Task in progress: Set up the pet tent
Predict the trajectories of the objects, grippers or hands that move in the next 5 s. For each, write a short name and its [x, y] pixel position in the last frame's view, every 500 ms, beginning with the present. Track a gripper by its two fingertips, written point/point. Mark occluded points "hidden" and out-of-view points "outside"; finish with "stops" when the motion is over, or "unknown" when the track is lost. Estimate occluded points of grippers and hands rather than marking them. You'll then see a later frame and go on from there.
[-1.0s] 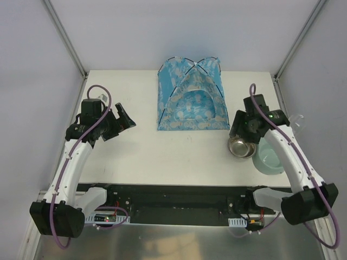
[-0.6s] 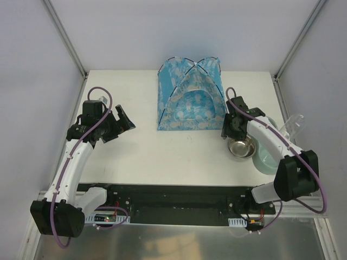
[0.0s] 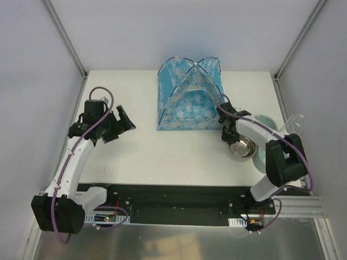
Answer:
stainless steel bowl: [242, 146] [244, 123] [260, 119] [262, 124] [264, 125] stops
robot's left gripper: [119, 135]/[135, 126] [119, 135]/[135, 126] [118, 135]/[134, 126] [119, 136]/[135, 126] [119, 136]/[135, 126] [118, 135]/[134, 125] [118, 135]/[134, 125] [118, 135]/[134, 125] [117, 134]/[133, 125] [103, 140]/[122, 131] [84, 152]/[104, 145]
robot's right gripper: [230, 142]/[230, 142] [237, 113]/[238, 113] [254, 111]/[254, 111] [255, 115]/[255, 115] [256, 117]/[257, 117] [252, 118]/[258, 119] [251, 119]/[254, 120] [253, 118]/[256, 119] [249, 114]/[258, 119] [249, 119]/[266, 133] [276, 128]/[292, 147]

